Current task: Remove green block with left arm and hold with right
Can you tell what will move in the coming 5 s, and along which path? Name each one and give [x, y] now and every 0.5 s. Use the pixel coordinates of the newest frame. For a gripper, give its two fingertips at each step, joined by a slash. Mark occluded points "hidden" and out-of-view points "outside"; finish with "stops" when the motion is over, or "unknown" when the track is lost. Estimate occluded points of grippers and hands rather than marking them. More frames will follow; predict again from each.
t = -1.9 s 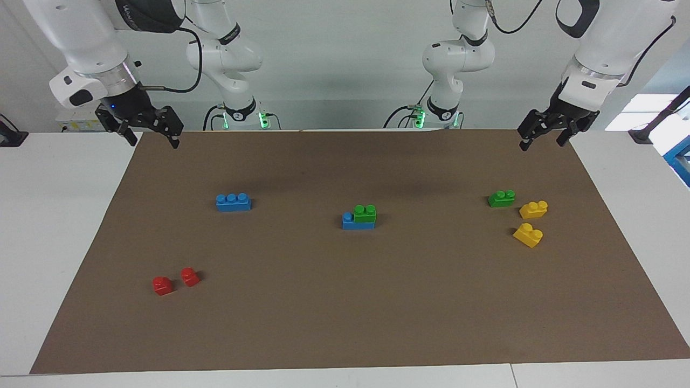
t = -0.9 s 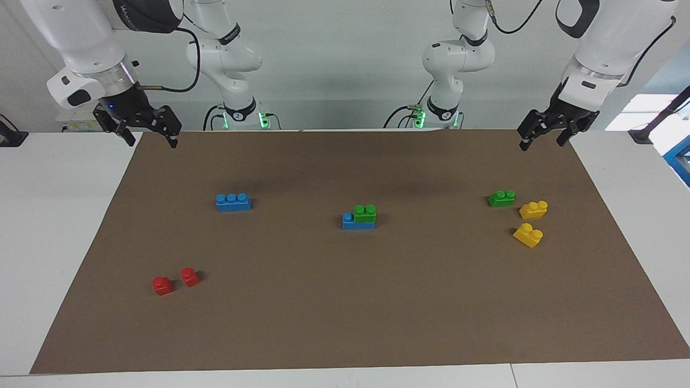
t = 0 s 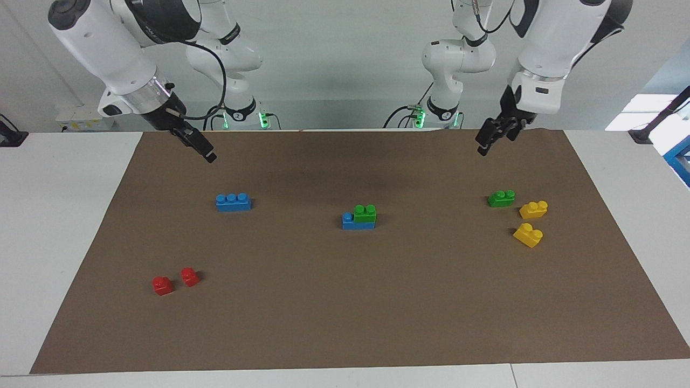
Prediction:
robot's left gripper: [483, 153]/[509, 139] [419, 148]/[430, 126] [393, 153]/[393, 131] [386, 171]/[380, 148] [377, 194]/[368, 171] [374, 206]/[366, 182] [373, 212]/[364, 189] [372, 222]/[362, 199] stops
robot's right gripper: [192, 144]/[213, 160] [249, 153]/[258, 177] [274, 167]/[280, 194] [298, 179]/[301, 206] [310, 189]/[312, 215] [321, 200]/[321, 226] [335, 203]/[335, 228] [342, 205]/[342, 229] [345, 210]/[345, 233] [349, 214]/[349, 232] [352, 221]/[352, 230]

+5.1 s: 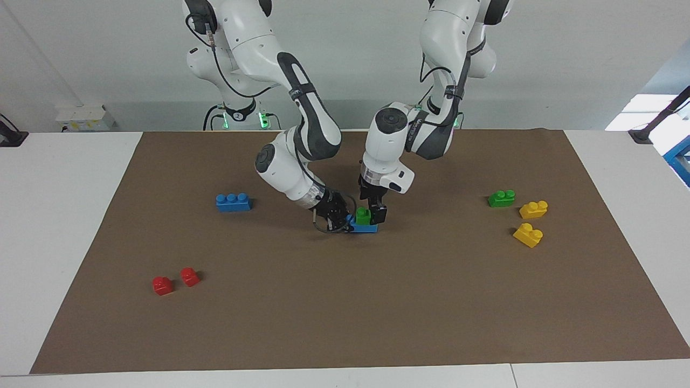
green block: [367, 216] [367, 216] [367, 216] [378, 202] [399, 192] [434, 197] [461, 201] [477, 210] [485, 219] [490, 225] [492, 226]
blue block: [361, 224] [361, 224] [362, 224] [362, 227] [361, 228] [338, 225] [278, 234] [256, 237] [244, 238] [240, 238] [237, 237]
robot's left gripper: [373, 224]/[363, 201] [372, 223]/[368, 214] [373, 223]/[369, 214] [386, 210]/[381, 201] [408, 199]/[403, 190] [442, 206]/[441, 196] [466, 211]/[469, 202] [482, 219]/[485, 211] [492, 230]/[495, 223] [495, 235]/[498, 227] [496, 236]/[500, 228]
robot's right gripper: [352, 221]/[352, 230] [352, 221]/[352, 230] [352, 221]/[352, 230] [353, 224]/[353, 233] [351, 226]/[351, 235] [325, 226]/[330, 234] [255, 243]/[264, 247] [247, 241]/[254, 247] [225, 238]/[225, 248] stops

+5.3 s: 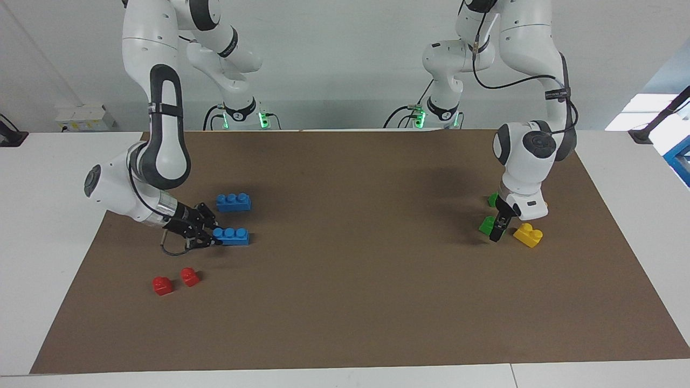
robot's left gripper: [495, 240]/[502, 223] [504, 240]/[513, 219] [520, 227]/[530, 205] [530, 194]/[555, 178] [523, 150]/[557, 143] [518, 141]/[553, 135] [515, 140]/[548, 135] [512, 138]/[544, 135] [516, 136]/[549, 133] [519, 136]/[554, 132] unknown
robot's right gripper: [223, 233]/[221, 243] [222, 232]/[221, 242] [222, 226]/[219, 246] [216, 212]/[212, 239] [197, 196]/[193, 222] [171, 184]/[182, 201] [152, 164]/[180, 170] [150, 141]/[186, 143] [156, 143]/[194, 145] [149, 143]/[187, 145] unknown

